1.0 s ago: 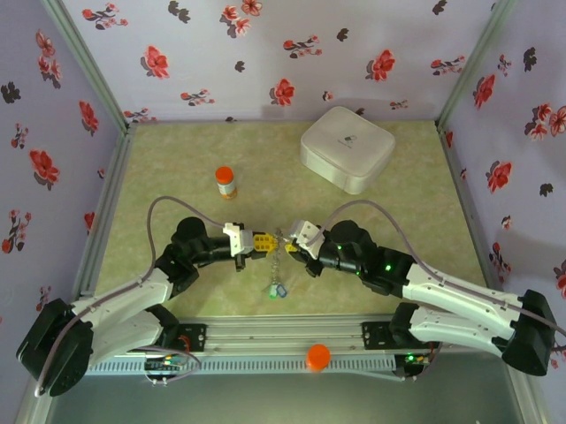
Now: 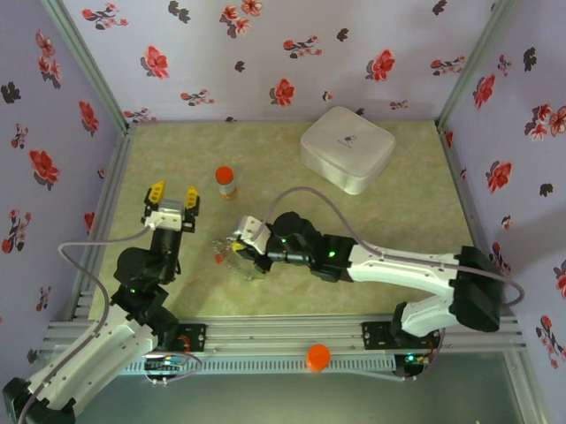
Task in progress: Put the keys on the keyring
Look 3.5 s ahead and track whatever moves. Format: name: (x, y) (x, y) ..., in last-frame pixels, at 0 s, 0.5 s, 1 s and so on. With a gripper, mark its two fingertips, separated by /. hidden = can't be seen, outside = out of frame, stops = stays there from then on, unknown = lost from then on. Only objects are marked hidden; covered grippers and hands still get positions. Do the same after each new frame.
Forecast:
large metal keyring with keys: (240, 260) (228, 270) (255, 275) (266, 274) stops
robot's left gripper: (167, 181)/(191, 185) (154, 183)/(178, 183) (161, 189)/(186, 191) (151, 195)/(178, 194) (146, 200)/(180, 197) (144, 210)/(175, 204) stops
robot's right gripper: (235, 244)/(236, 244) (242, 246)/(243, 246) (296, 254)/(296, 253) (317, 259)/(318, 249) (338, 210)/(359, 197) (383, 208)/(407, 210) (385, 193)/(408, 197) (386, 195)/(409, 200)

